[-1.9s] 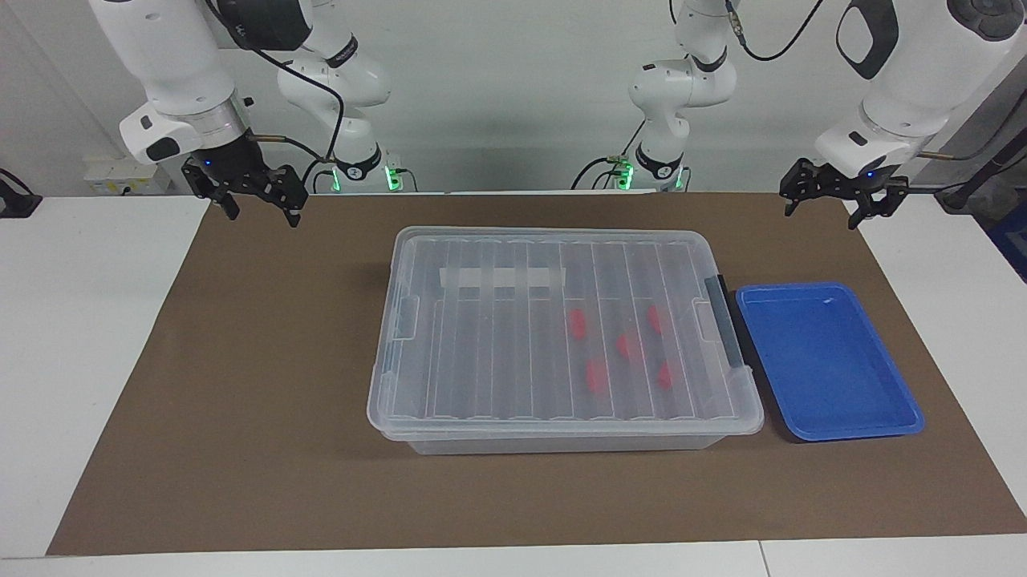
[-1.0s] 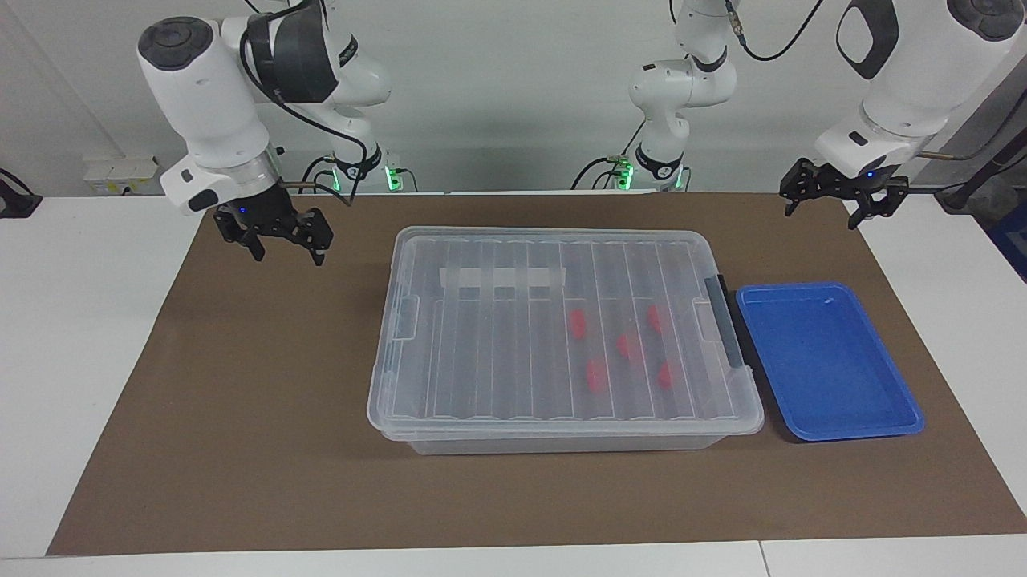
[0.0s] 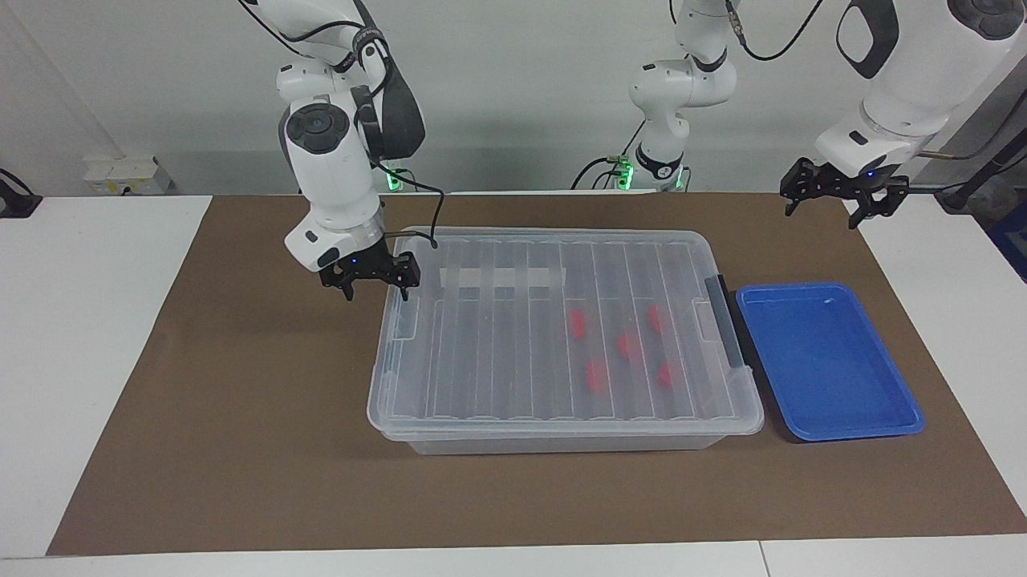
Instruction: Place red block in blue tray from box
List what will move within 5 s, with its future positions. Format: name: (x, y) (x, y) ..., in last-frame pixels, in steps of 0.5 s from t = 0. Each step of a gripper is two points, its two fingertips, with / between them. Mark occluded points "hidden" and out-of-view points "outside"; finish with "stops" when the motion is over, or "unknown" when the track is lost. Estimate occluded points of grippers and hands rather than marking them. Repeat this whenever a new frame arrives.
clear plastic lid: (558, 329) (554, 329) (502, 329) (455, 329) (421, 327) stops
robot's left gripper: (793, 211)/(852, 222) (793, 211)/(853, 222) (793, 211)/(853, 222) (793, 211)/(853, 222) (793, 211)/(853, 222) (793, 211)/(853, 222) (793, 211)/(853, 222) (793, 211)/(853, 222) (793, 211)/(853, 222) (787, 211)/(847, 222) (683, 230)/(737, 223)
robot's right gripper: (352, 296)/(403, 296) (342, 295)/(393, 296) (292, 297)/(344, 294) (245, 302)/(299, 292) (216, 302)/(270, 289) (211, 302)/(265, 288) (208, 300)/(262, 286) (238, 269)/(295, 267) (263, 241)/(319, 248) (250, 213)/(308, 221) (249, 204)/(305, 213)

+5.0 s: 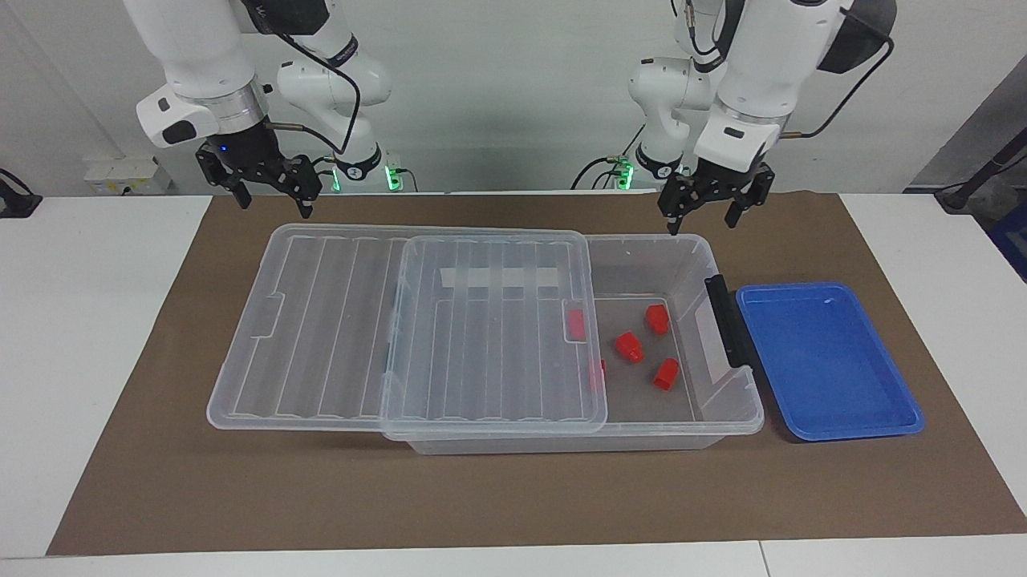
red block: (629, 346) (629, 346) (629, 346) (629, 346) (630, 349) (631, 349) (632, 349) (659, 336) (702, 313) (760, 302) (832, 327)
robot's left gripper: (675, 233)/(727, 225) (668, 314)/(710, 300) (621, 329)/(662, 311) (625, 368)/(663, 350) (624, 370)/(661, 351) (614, 365)/(651, 348) (615, 364)/(648, 350) (627, 357)/(640, 351) (654, 325)/(669, 318) (756, 303)/(775, 300) (834, 329)/(854, 328)
robot's right gripper: (249, 204)/(305, 213) (248, 204)/(305, 213) (247, 202)/(304, 211) (247, 202)/(304, 211) (247, 202)/(304, 211) (247, 202)/(304, 211) (247, 202)/(304, 211) (247, 202)/(304, 211) (247, 202)/(304, 211) (224, 206)/(276, 217) (211, 265)/(217, 267)

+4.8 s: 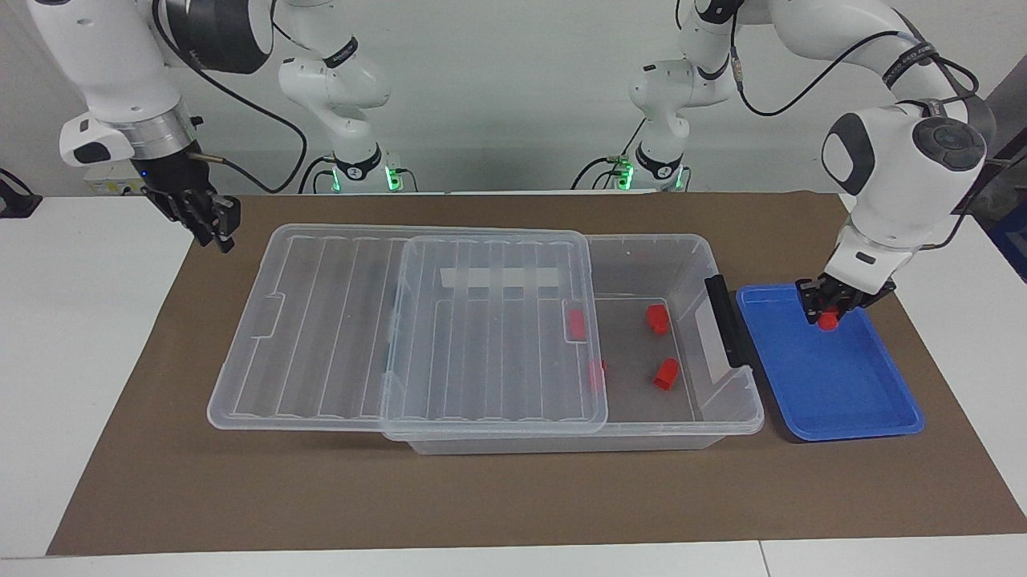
clear plastic lid: (416, 327) (416, 327) (423, 328) (438, 329) (484, 329) (523, 330) (563, 332) stops
red block: (826, 317) (842, 345) (829, 354) (818, 361) stops
robot's left gripper: (817, 320)/(837, 318) (834, 348)/(853, 349) (813, 363)/(830, 364) (809, 365)/(826, 366) (807, 366)/(826, 367) (817, 350)/(856, 353) (807, 316)/(848, 319) (778, 289)/(832, 291) (778, 256)/(835, 259) (780, 239)/(838, 241) (784, 232)/(843, 234)
robot's right gripper: (206, 243)/(228, 249) (208, 297)/(208, 297) (222, 326)/(223, 327) (258, 325)/(259, 325) (312, 315)/(313, 315) (360, 306)/(360, 306) (388, 298)/(388, 298) (381, 299)/(382, 298) (307, 281)/(328, 281) (245, 231)/(300, 238) (232, 199)/(289, 207)

